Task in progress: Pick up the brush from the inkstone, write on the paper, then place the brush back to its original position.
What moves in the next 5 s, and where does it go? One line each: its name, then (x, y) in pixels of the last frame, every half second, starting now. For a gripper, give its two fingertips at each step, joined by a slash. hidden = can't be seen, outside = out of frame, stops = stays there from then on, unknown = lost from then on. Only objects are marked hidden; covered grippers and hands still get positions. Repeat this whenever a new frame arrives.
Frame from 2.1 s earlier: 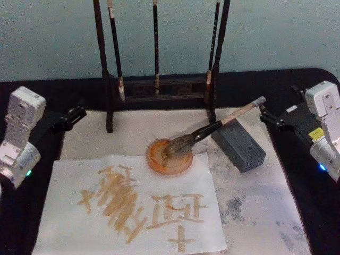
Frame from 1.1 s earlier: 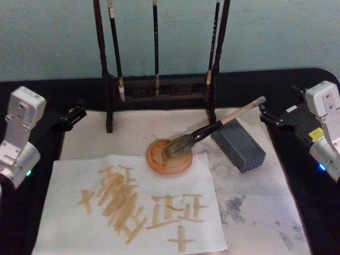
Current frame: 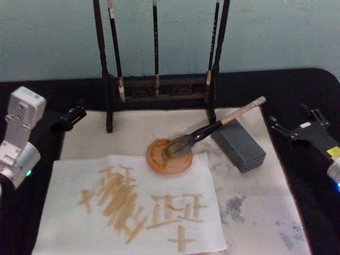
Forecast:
robot's right gripper: (271, 121)/(301, 110) (276, 114)/(295, 116) (275, 112)/(285, 125) (267, 107)/(273, 124) (256, 103)/(263, 121) (246, 100)/(254, 118) (243, 97)/(251, 114) (243, 97)/(251, 114) (245, 101)/(249, 111) (247, 105)/(248, 108) (248, 106)/(249, 109)

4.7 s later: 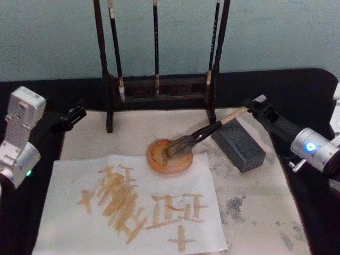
large calligraphy brush with wooden handle: (211, 128) (214, 127) (217, 118) (208, 120) (189, 138) (169, 153) (153, 160) (159, 161) (172, 157) (182, 147) (165, 147)
robot's right gripper: (247, 105)/(248, 108) (250, 104)/(252, 107) (255, 92)/(257, 95) (246, 81)/(248, 83) (208, 103)/(212, 102) (177, 115)/(181, 113) (162, 125)/(166, 122) (174, 126)/(178, 123) (194, 125)/(198, 123) (211, 115)/(215, 113) (189, 110)/(193, 108)

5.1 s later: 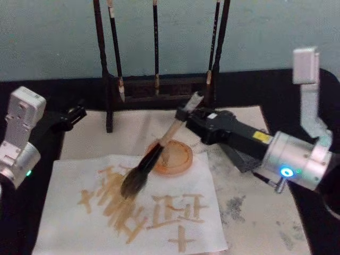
large calligraphy brush with wooden handle: (159, 148) (152, 165) (181, 163) (207, 144) (173, 139) (159, 154) (170, 154) (178, 141) (186, 129) (192, 115) (199, 106)
robot's right gripper: (181, 113)/(185, 111) (170, 130)/(174, 128) (200, 131)/(204, 129) (232, 114)/(236, 112) (192, 106)/(196, 104) (177, 122)/(181, 120) (197, 125)/(201, 124) (229, 119)/(233, 118) (233, 104)/(236, 102) (221, 84)/(224, 83) (229, 77)/(232, 77)

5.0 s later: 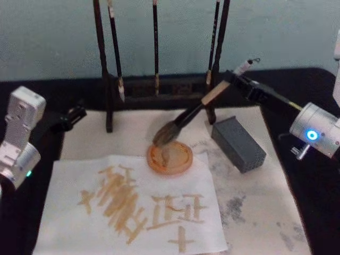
large calligraphy brush with wooden handle: (199, 106) (208, 108) (209, 117) (209, 124) (210, 128) (211, 129) (213, 130) (216, 132) stops
robot's right gripper: (229, 77)/(232, 77) (238, 82)/(241, 83) (240, 92)/(242, 94) (243, 103)/(246, 105) (247, 110)/(249, 112) (246, 110)/(249, 112) (243, 108)/(250, 114) (242, 110)/(258, 121) (247, 116)/(267, 124) (245, 122)/(267, 128) (248, 126)/(270, 131)

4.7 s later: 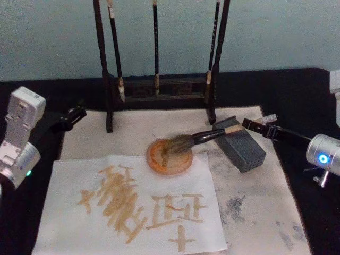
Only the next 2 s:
robot's right gripper: (246, 124)/(268, 129) (249, 128)/(272, 132) (239, 138)/(264, 132) (215, 146)/(241, 130) (208, 151)/(233, 131)

